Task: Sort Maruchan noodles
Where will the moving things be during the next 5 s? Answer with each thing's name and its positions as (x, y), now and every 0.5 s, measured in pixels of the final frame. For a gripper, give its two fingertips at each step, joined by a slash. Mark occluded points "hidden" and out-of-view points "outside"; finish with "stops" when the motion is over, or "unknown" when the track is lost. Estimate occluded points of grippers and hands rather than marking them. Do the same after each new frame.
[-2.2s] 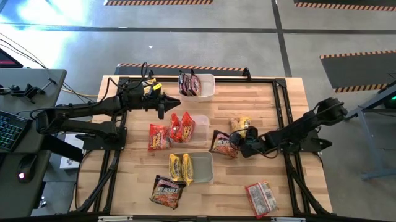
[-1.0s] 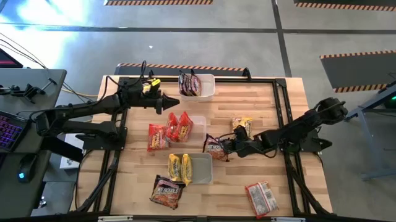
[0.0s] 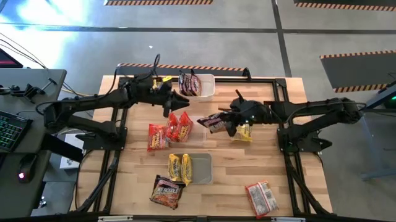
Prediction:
black noodle packet: (213, 123) (213, 117) (212, 112) (211, 112) (210, 111) (209, 102) (203, 85) (202, 78) (204, 77) (204, 81) (204, 84)
robot's left gripper: (189, 101)/(189, 104) (200, 97)/(200, 104) (208, 103)/(210, 111) (208, 103)/(209, 112) (208, 107)/(209, 113) (206, 99)/(207, 100) (199, 82)/(201, 82) (194, 76)/(196, 75) (197, 77)/(200, 78) (198, 81)/(200, 81) (199, 82)/(201, 83)
robot's right gripper: (221, 117)/(221, 117) (218, 109)/(218, 109) (216, 106)/(216, 106) (215, 105)/(215, 105) (214, 102)/(214, 102) (219, 97)/(222, 91) (243, 87)/(244, 86) (243, 90)/(243, 90) stops

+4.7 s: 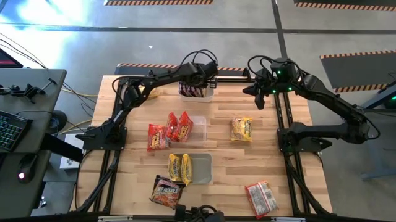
robot's left gripper: (199, 83)/(201, 83) (198, 82)/(200, 82) (199, 83)/(203, 83) (198, 79)/(204, 80) (207, 82)/(209, 83) (219, 95)/(219, 95) (214, 100)/(214, 100) (175, 114)/(175, 114) (151, 135)/(151, 135) (153, 147)/(154, 147) (144, 145)/(150, 146)
robot's right gripper: (243, 91)/(243, 91) (243, 91)/(243, 91) (243, 91)/(243, 91) (243, 91)/(243, 91) (240, 89)/(240, 89) (238, 86)/(238, 86) (229, 88)/(229, 88) (231, 85)/(231, 85) stops

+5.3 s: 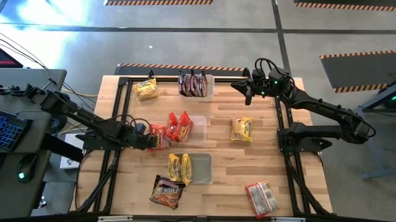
red noodle packet: (158, 138) (158, 136) (158, 135) (159, 133) (163, 124) (176, 118) (186, 122) (193, 129) (197, 134) stops
robot's left gripper: (147, 144)/(154, 145) (152, 143)/(153, 143) (148, 140)/(148, 140) (152, 136)/(152, 136) (154, 125)/(154, 125) (173, 114)/(173, 114) (194, 117)/(194, 117) (196, 133)/(198, 134) (196, 144)/(198, 152) (194, 141)/(194, 149) (193, 145)/(193, 145)
robot's right gripper: (231, 84)/(231, 84) (231, 84)/(231, 84) (231, 85)/(231, 85) (231, 85)/(231, 85) (231, 86)/(231, 86) (231, 87)/(231, 87) (230, 90)/(230, 90) (227, 101)/(227, 100) (227, 102)/(227, 98) stops

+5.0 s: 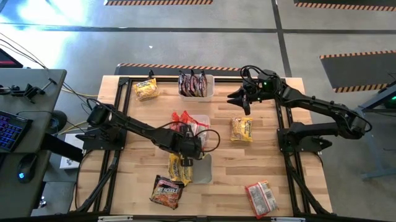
red noodle packet: (198, 133) (197, 133) (199, 126) (197, 120) (197, 113) (199, 112) (198, 105) (204, 103) (201, 102) stops
robot's left gripper: (193, 145)/(193, 145) (193, 139)/(193, 139) (196, 128)/(196, 128) (195, 115)/(195, 115) (195, 108)/(195, 108) (196, 106)/(196, 106) (193, 98)/(193, 98) (183, 94)/(185, 96) (192, 99)/(196, 106) (190, 95)/(195, 103) (197, 96)/(201, 104)
robot's right gripper: (227, 101)/(228, 97) (227, 101)/(228, 97) (222, 119)/(220, 111) (208, 127)/(206, 117) (203, 116)/(202, 106) (200, 113)/(198, 103) (201, 109)/(200, 105) (210, 105)/(210, 102) (207, 104)/(207, 100) stops

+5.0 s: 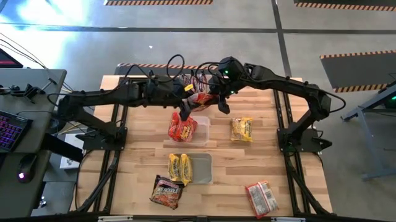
red noodle packet: (200, 102) (200, 102) (194, 93) (190, 79) (186, 71) (181, 64) (180, 60) (182, 60) (183, 62) (189, 67) (197, 74)
robot's left gripper: (197, 96)/(201, 104) (198, 99)/(200, 102) (190, 90)/(191, 93) (188, 76)/(189, 78) (182, 64)/(183, 66) (177, 59)/(178, 62) (175, 59)/(175, 61) (179, 61)/(179, 63) (180, 62)/(181, 64) (184, 69)/(186, 76) (170, 73)/(173, 80)
robot's right gripper: (205, 104)/(205, 101) (205, 105)/(204, 101) (220, 87)/(219, 79) (216, 86)/(214, 81) (211, 74)/(210, 70) (210, 74)/(208, 69) (207, 75)/(204, 70) (197, 70)/(193, 65) (196, 67)/(193, 61) (200, 61)/(198, 57) (206, 73)/(203, 69)

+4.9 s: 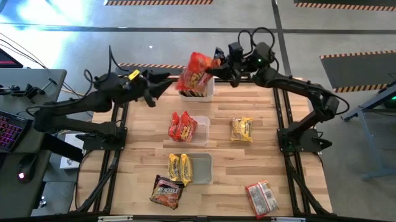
red noodle packet: (197, 73) (196, 80) (197, 80) (197, 80) stops
robot's left gripper: (171, 74)/(173, 81) (182, 73)/(188, 81) (187, 72)/(191, 80) (186, 77)/(189, 85) (184, 77)/(188, 84) (186, 79)/(189, 89) (182, 73)/(188, 84) (195, 81)/(199, 91) stops
robot's right gripper: (206, 69)/(204, 65) (204, 77)/(201, 73) (205, 76)/(203, 72) (205, 78)/(203, 74) stops

